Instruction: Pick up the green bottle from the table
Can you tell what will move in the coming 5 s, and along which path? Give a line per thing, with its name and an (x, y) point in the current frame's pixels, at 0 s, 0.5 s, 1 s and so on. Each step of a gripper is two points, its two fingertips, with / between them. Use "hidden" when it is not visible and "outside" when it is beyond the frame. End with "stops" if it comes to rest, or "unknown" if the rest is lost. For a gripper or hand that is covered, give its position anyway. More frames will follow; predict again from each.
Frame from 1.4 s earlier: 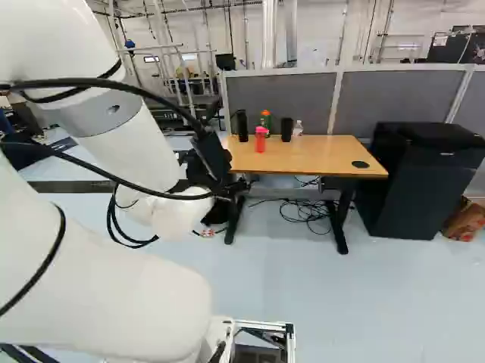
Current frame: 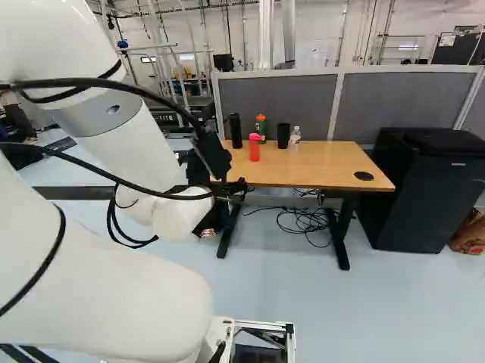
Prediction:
green bottle with orange cap: (261, 129) (255, 135) (250, 141) (245, 147) stops
black robot gripper: (213, 185)/(247, 185) (212, 184)/(246, 185) (212, 183)/(246, 184) (211, 182)/(245, 183) (214, 169)/(246, 170) (219, 155)/(249, 157) (224, 141)/(252, 143) (227, 137)/(254, 138) (230, 133)/(256, 134) stops

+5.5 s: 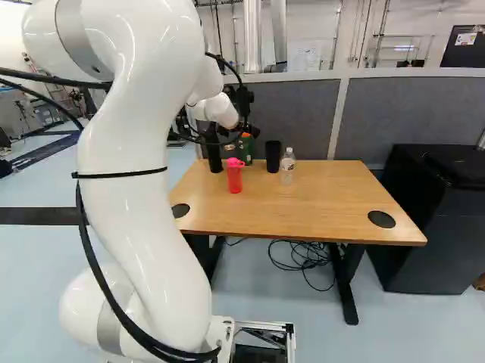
green bottle with orange cap: (245, 147) (245, 147) (245, 147) (245, 147) (245, 147) (244, 143) (243, 139) (240, 134) (238, 131) (236, 126) (233, 121)
black robot gripper: (235, 131)/(258, 132) (236, 131)/(259, 132) (237, 134)/(260, 134) (238, 136)/(258, 137) (239, 136)/(253, 137) (238, 132)/(252, 133) (236, 126)/(251, 127) (234, 121)/(249, 121) (231, 115)/(247, 116) (228, 110)/(245, 111) (226, 104)/(244, 104)

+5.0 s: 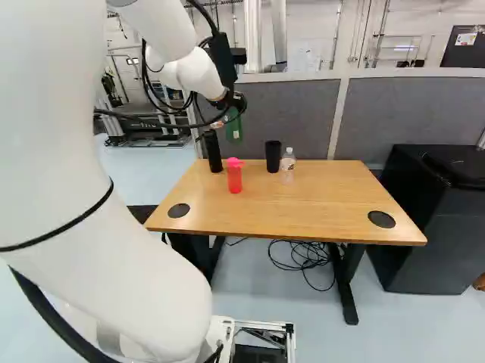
green bottle with orange cap: (233, 121) (232, 122) (231, 124) (230, 125) (230, 125) (230, 128) (230, 138) (230, 153) (230, 168) (227, 183) (224, 192)
black robot gripper: (226, 104)/(244, 104) (224, 105)/(243, 105) (223, 106)/(242, 107) (222, 107)/(242, 107) (222, 107)/(242, 108) (221, 110)/(241, 111) (221, 122)/(241, 122) (220, 139)/(240, 139) (219, 156)/(239, 157) (216, 172)/(237, 172) (214, 180)/(235, 180)

